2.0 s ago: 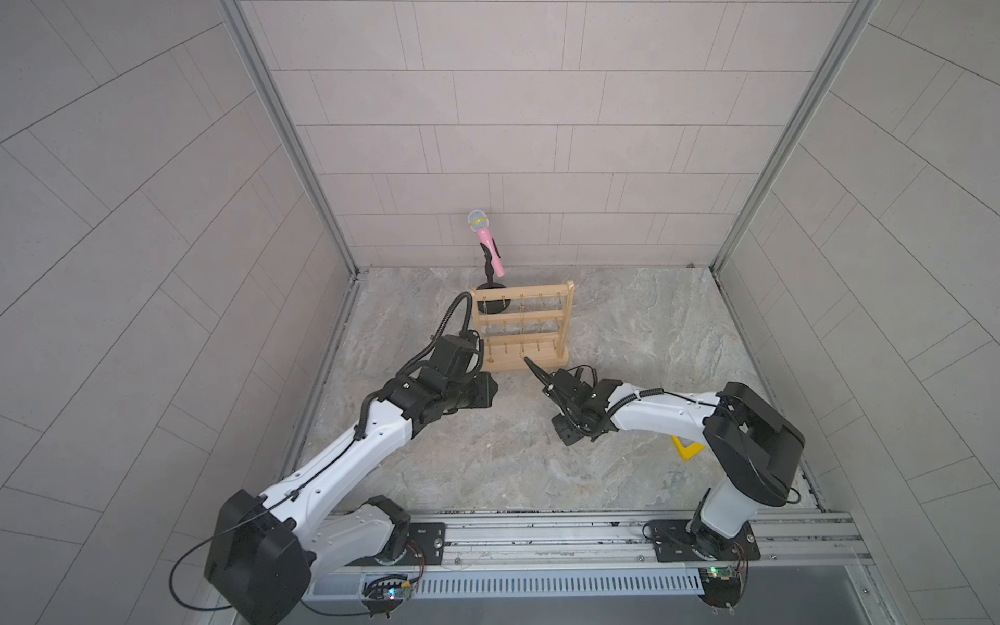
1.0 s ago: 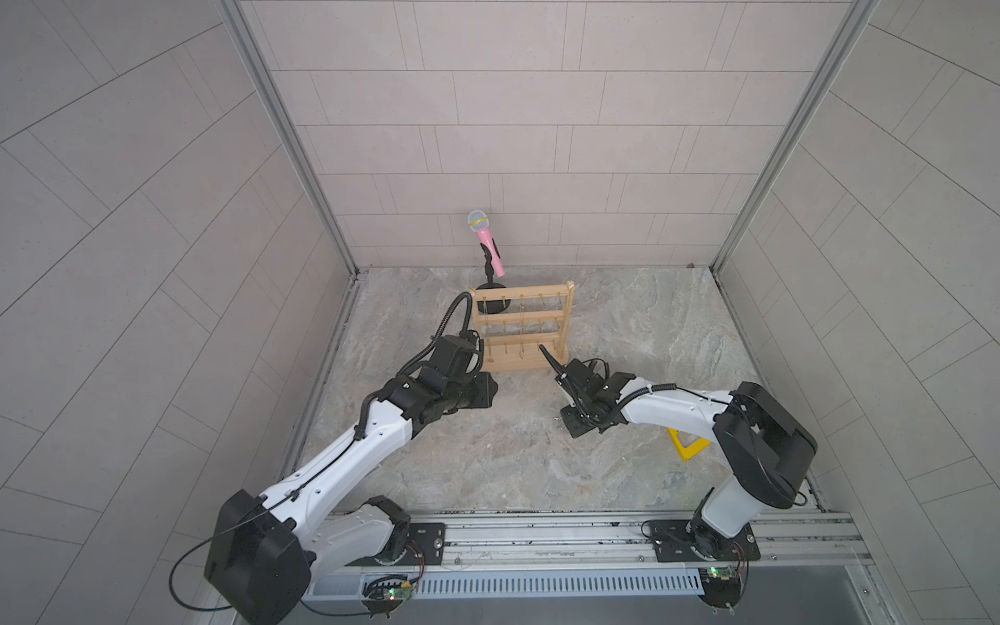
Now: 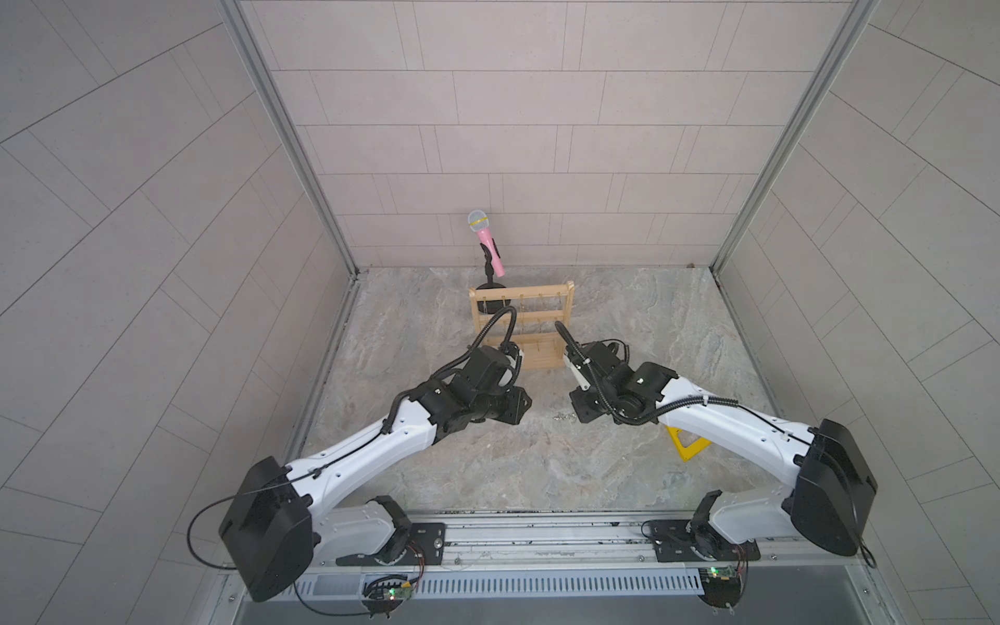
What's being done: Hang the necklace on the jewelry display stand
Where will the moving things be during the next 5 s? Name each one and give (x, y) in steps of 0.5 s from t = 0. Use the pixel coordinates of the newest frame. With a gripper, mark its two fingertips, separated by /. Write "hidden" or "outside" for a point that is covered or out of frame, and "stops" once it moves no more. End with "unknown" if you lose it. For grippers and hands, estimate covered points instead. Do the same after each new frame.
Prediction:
thin chain necklace: (578, 436) (579, 431) (581, 426) (583, 423) (583, 421) (583, 420) (583, 419) (584, 416) (582, 409) (579, 402) (575, 399)
left gripper: (528, 408)/(530, 398) (550, 400)/(552, 393) (567, 406)/(567, 401) (579, 402)/(579, 397) (586, 401)/(586, 397) (585, 402)/(585, 398) (585, 403)/(585, 400) (589, 398)/(589, 395) (587, 385)/(587, 382) (582, 372)/(582, 367) (579, 369)/(579, 365)
right gripper: (575, 406)/(577, 409) (576, 398)/(578, 402) (577, 388)/(578, 391) (577, 380)/(578, 383) (577, 374)/(578, 377) (577, 372)/(578, 376) (575, 372)/(576, 375) (573, 372)/(577, 377) (576, 376)/(580, 381) stops

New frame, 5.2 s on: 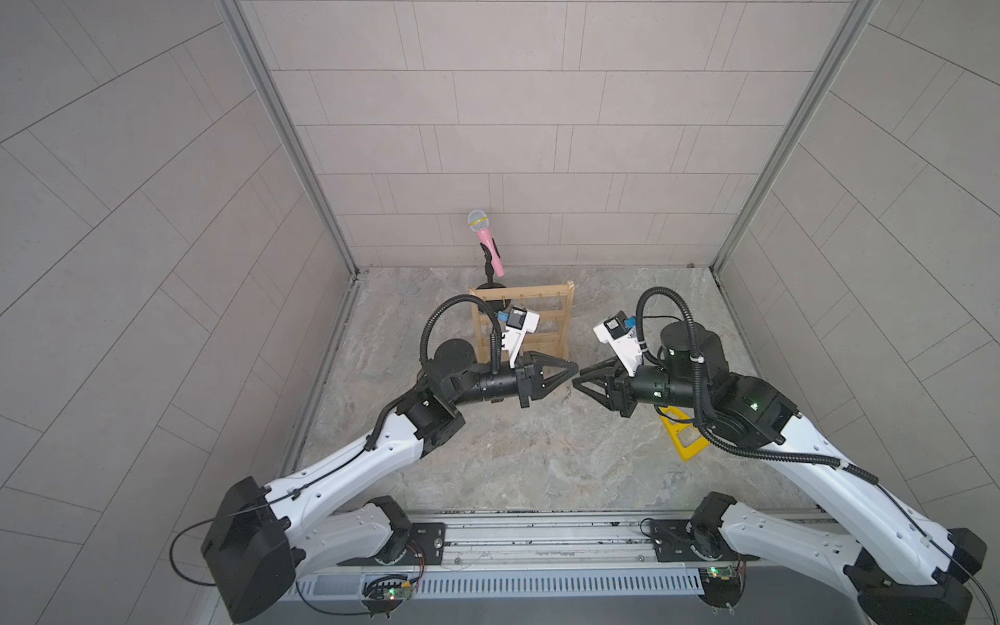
thin chain necklace: (573, 398) (571, 396) (569, 393) (567, 391) (569, 383) (567, 371) (564, 358) (561, 348) (558, 337) stops
left gripper: (578, 369)/(578, 366) (576, 367)/(576, 363) (574, 365)/(574, 360) (572, 362)/(572, 358) (566, 358)/(566, 355) (561, 356)/(561, 353) (557, 353)/(557, 350) (555, 350)/(555, 347) (553, 347)/(553, 344) stops
right gripper: (575, 372)/(572, 384) (573, 370)/(570, 380) (571, 368)/(569, 376) (569, 366)/(567, 372) (575, 354)/(575, 357) (575, 334)/(575, 337) (574, 316)/(574, 319) (570, 304)/(570, 307) (566, 292)/(566, 295) (565, 291)/(565, 294) (569, 307)/(569, 311)

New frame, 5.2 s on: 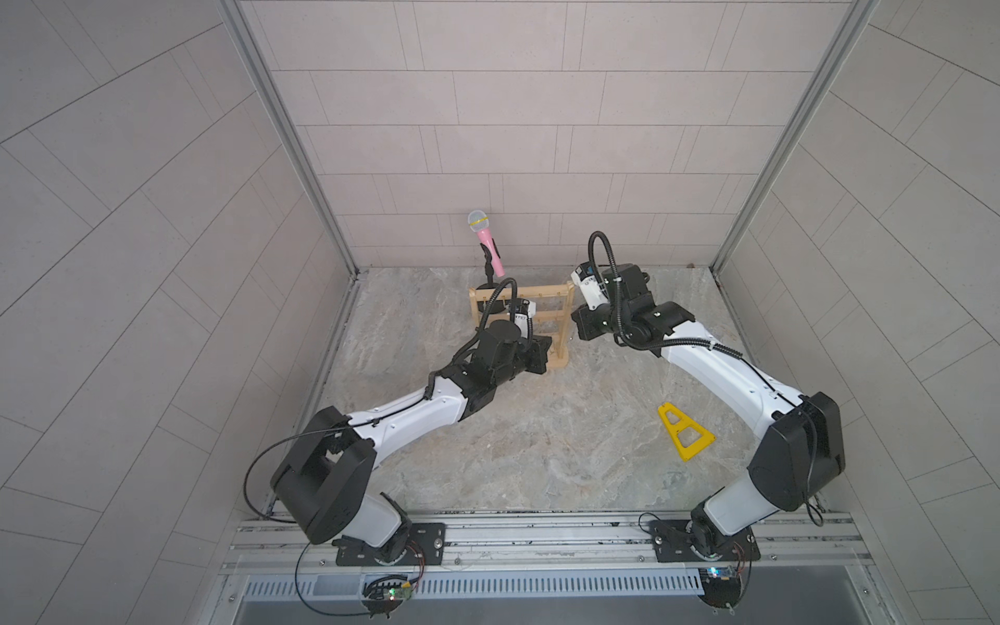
left gripper: (550, 342)/(548, 339) (551, 341)/(549, 338) (551, 340)/(550, 336) (556, 345)/(555, 342) (564, 336)/(562, 333) (568, 331)/(567, 328) (569, 331)/(567, 328) (567, 328)/(565, 325) (563, 329)/(561, 325) (558, 323)/(557, 320) (561, 320)/(560, 317)

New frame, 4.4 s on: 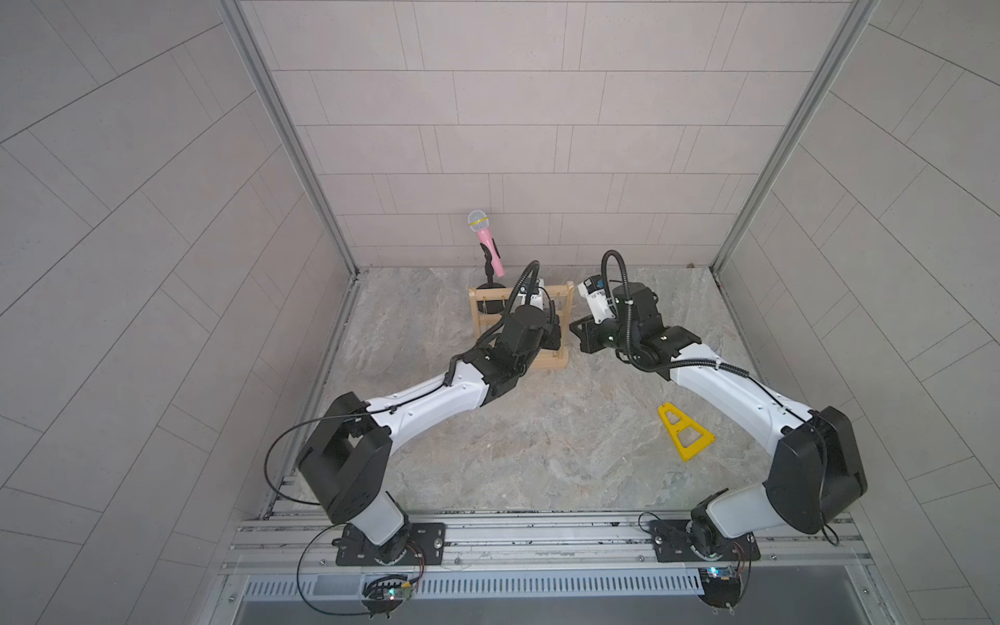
thin chain necklace: (562, 337) (562, 336) (562, 336) (560, 337) (557, 339) (552, 342) (548, 345) (546, 345) (545, 345) (544, 346) (537, 348)
left gripper: (558, 323)/(556, 320) (561, 321)/(559, 317) (562, 320)/(561, 317) (559, 321)/(558, 318) (552, 326)/(551, 323) (543, 333)/(541, 329) (533, 339)/(532, 336) (530, 341)/(529, 337) (530, 341)/(528, 337) (526, 341)/(524, 337) (517, 349)/(514, 347)
right gripper: (569, 323)/(569, 327) (566, 325)/(566, 328) (564, 326)/(564, 330) (565, 330)/(565, 333) (565, 333)/(565, 336) (564, 337)/(564, 340) (563, 340)/(563, 343) stops

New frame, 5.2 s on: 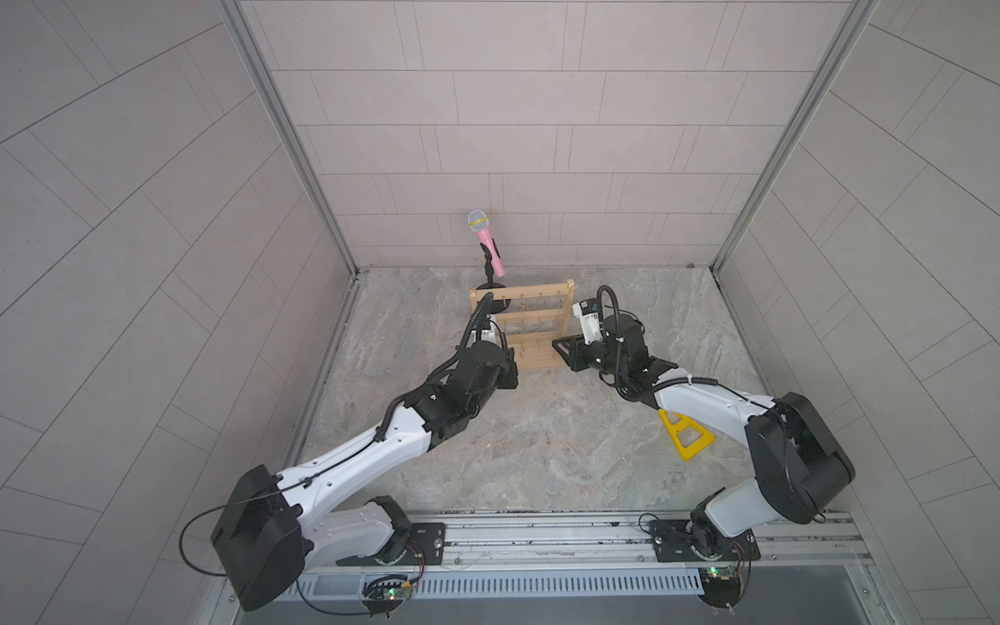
left gripper: (512, 355)/(509, 353) (509, 353)/(506, 352) (508, 353)/(505, 351) (506, 352)/(503, 350) (506, 352)/(503, 350) (503, 353)/(500, 352) (497, 355)/(494, 353) stops

